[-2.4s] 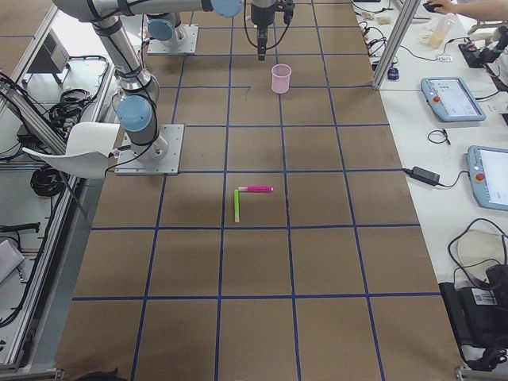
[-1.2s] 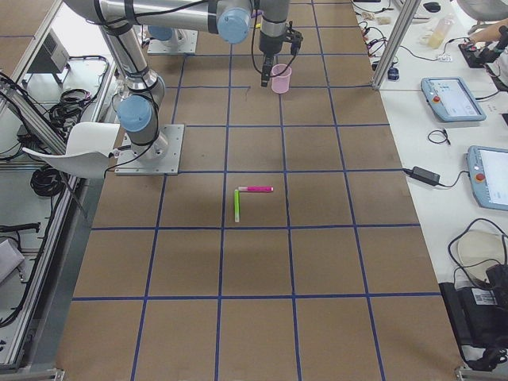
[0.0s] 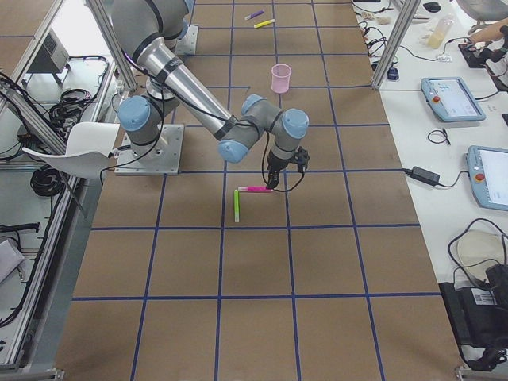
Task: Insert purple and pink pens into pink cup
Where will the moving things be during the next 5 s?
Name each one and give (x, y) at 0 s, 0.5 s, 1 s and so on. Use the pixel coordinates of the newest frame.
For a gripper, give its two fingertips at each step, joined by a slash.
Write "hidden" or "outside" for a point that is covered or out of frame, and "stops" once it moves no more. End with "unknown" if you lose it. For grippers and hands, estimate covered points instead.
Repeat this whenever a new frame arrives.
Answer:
pink pen: (256, 189) (256, 189) (256, 189) (260, 185) (266, 181) (273, 166) (284, 124) (289, 78) (291, 47) (288, 59) (284, 72)
robot's left gripper: outside outside outside outside (274, 10)/(261, 7) (271, 13)/(257, 10) (268, 14)/(259, 12) (265, 13)/(263, 13) (267, 7)/(265, 7) outside outside
robot's right gripper: (270, 171)/(268, 189) (267, 180)/(265, 193) (266, 183)/(265, 194) (266, 185)/(265, 194) (269, 188)/(269, 191) (289, 160)/(289, 163) (302, 82)/(304, 84) (299, 36)/(300, 38) (300, 37)/(301, 39) (295, 47)/(297, 49) (292, 57)/(293, 59)

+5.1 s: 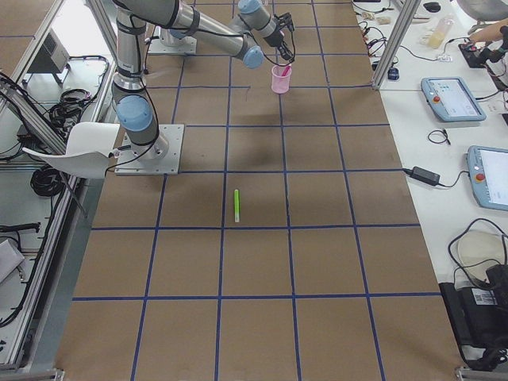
purple pen: hidden hidden hidden hidden hidden hidden (276, 61) (276, 69) (278, 76) stops
robot's left gripper: outside outside (269, 0)/(268, 1) (273, 17)/(271, 18) (274, 23)/(272, 24) (276, 33)/(275, 34) (274, 46)/(272, 47) (274, 49)/(272, 50) (280, 40)/(268, 48) (289, 17)/(277, 30) outside/(285, 6)
robot's right gripper: (292, 57)/(293, 61) (307, 48)/(310, 60) (300, 53)/(303, 68) (276, 48)/(279, 63) (276, 53)/(280, 68) (281, 62)/(284, 78) (281, 66)/(283, 82) stops

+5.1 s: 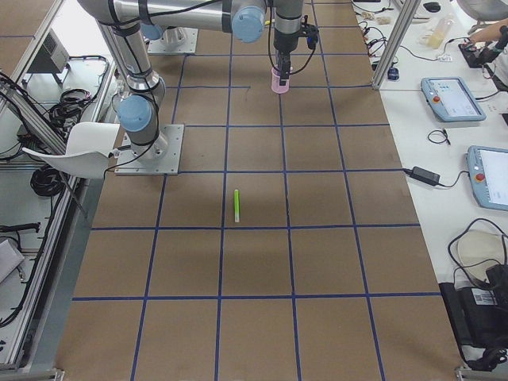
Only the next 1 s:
robot's left gripper: outside/(284, 1) outside outside

